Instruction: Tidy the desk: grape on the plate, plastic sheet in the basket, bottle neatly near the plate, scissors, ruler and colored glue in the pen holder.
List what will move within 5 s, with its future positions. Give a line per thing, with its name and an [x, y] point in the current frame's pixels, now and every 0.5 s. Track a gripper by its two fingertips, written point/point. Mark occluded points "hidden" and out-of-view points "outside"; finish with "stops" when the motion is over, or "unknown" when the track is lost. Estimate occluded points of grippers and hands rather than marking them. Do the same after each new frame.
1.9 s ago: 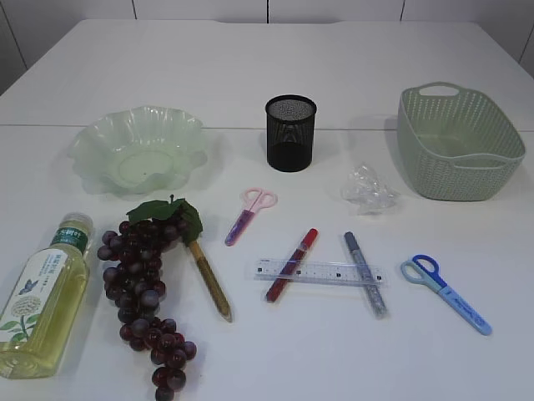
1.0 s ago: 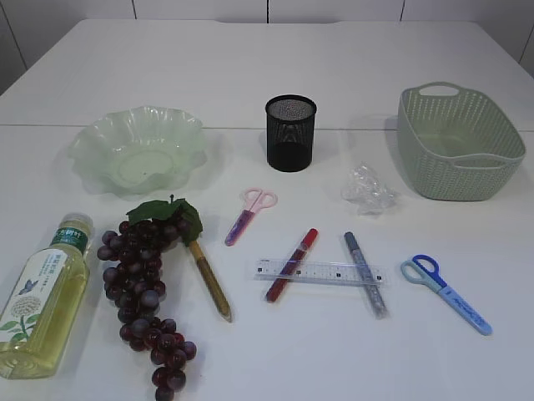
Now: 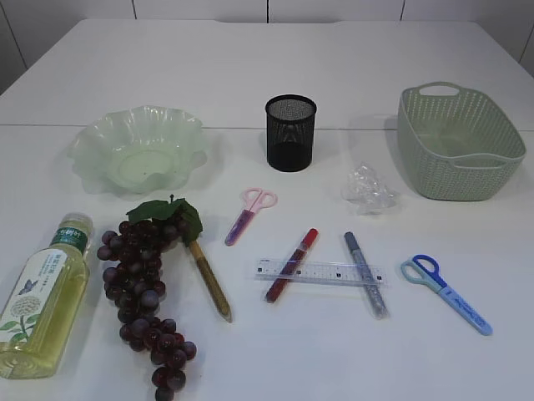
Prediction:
robot's left gripper: outside outside outside [13, 218]/[66, 208] [60, 198]/[113, 185] [80, 231]/[132, 221] [91, 241]/[147, 231] [93, 272]/[147, 265] [105, 284]/[158, 276] [115, 293]/[165, 284] [135, 290]/[149, 287]

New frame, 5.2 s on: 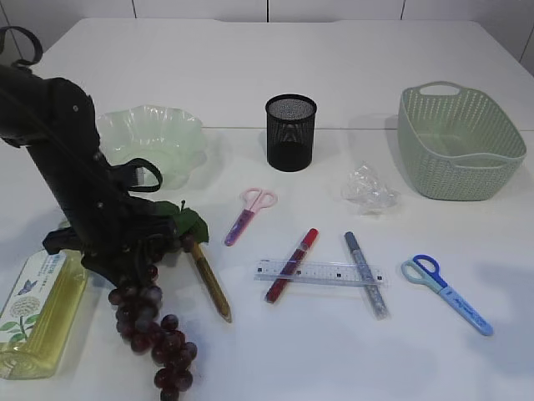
bunch of dark grapes: [154, 294] [146, 283] [138, 212] [131, 142] [124, 71] [118, 70] [127, 77] [131, 94] [136, 110] [140, 126] [142, 140]
gold glitter glue pen: [209, 278] [205, 283] [201, 288] [196, 293] [192, 298] stops
robot's left gripper: [133, 288]/[143, 287] [122, 260]/[132, 258] [115, 229]/[124, 228] [116, 143]/[125, 141] [96, 36]/[106, 35] [96, 47]/[105, 45] [108, 59]/[117, 58] [117, 90]/[126, 89] [117, 104]/[127, 104] [119, 125]/[130, 125] [120, 133]/[132, 133]

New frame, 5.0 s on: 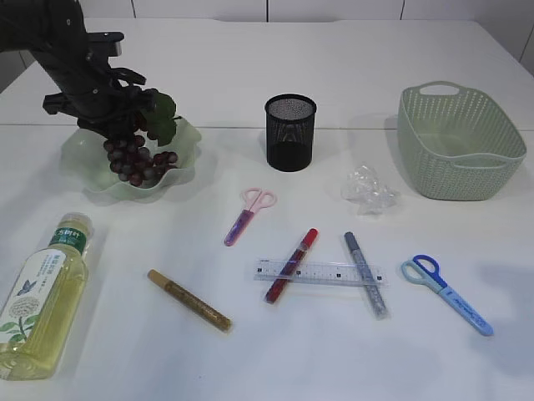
bunch of dark grapes: [142, 140] [135, 153] stops
robot's left gripper: [120, 133]/[132, 133] [114, 133]/[140, 132] [94, 100]/[124, 99] [98, 60]/[129, 54] [38, 49]/[75, 45] outside outside stops
robot's right gripper: outside outside outside outside outside [453, 161]/[507, 159] [395, 126]/[443, 117] [364, 160]/[404, 151] [359, 170]/[396, 159] [354, 179]/[389, 167] [352, 194]/[387, 182]

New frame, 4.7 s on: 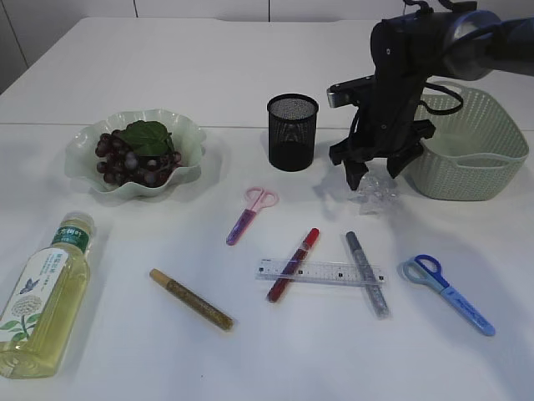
crumpled clear plastic sheet: [372, 191] [373, 192] [375, 187] [376, 176] [384, 150] [436, 112] [471, 106] [484, 116] [465, 143] [457, 152] [457, 152]
robot's right gripper: [353, 183]/[388, 172] [352, 199]/[386, 188] [365, 196]/[373, 193] [366, 162]/[368, 162] [370, 137]/[373, 137] [432, 100]/[434, 99] [472, 95]/[475, 94] [482, 105]/[485, 105] [467, 116]/[484, 116] [451, 119]/[493, 119] [462, 86]/[505, 88]

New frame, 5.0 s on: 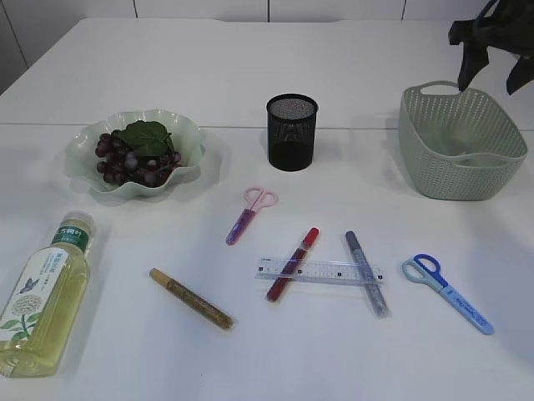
bottle of yellow tea: [46, 299] [46, 299] [46, 299] [46, 299] [46, 299] [46, 299] [46, 299] [45, 297] [38, 301] [21, 262] [12, 245]
robot's left gripper: outside outside/[21, 164] [1, 224]/[58, 225] [10, 251]/[64, 253] [24, 266]/[77, 266] [30, 282]/[82, 282] [35, 286]/[86, 286] [40, 290]/[79, 290] [38, 293]/[76, 293] [3, 260]/[45, 258] outside/[23, 231]
robot's right gripper: [465, 83]/[509, 85] [501, 99]/outside [531, 87]/outside outside stops

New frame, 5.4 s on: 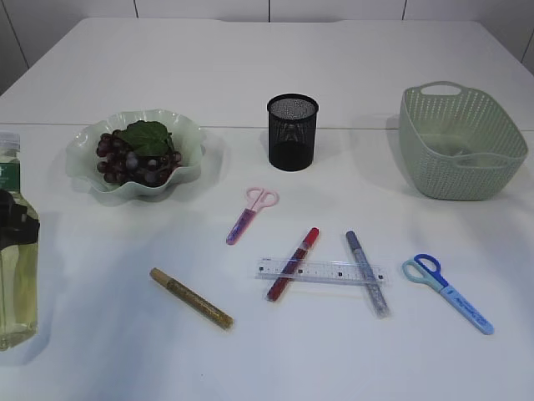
bottle of yellow tea: [8, 244] [22, 186] [59, 168] [65, 147] [64, 137] [64, 145] [60, 160] [65, 180] [70, 187] stops
robot's left gripper: outside/[26, 232] [1, 172]/[40, 172] [47, 154]/[82, 156] [67, 142]/[100, 147] [59, 122]/[92, 126] [63, 126]/[96, 130] [42, 144]/[76, 146] [59, 178]/[91, 180] [64, 178]/[96, 180] [67, 177]/[99, 180] [65, 177]/[104, 181]

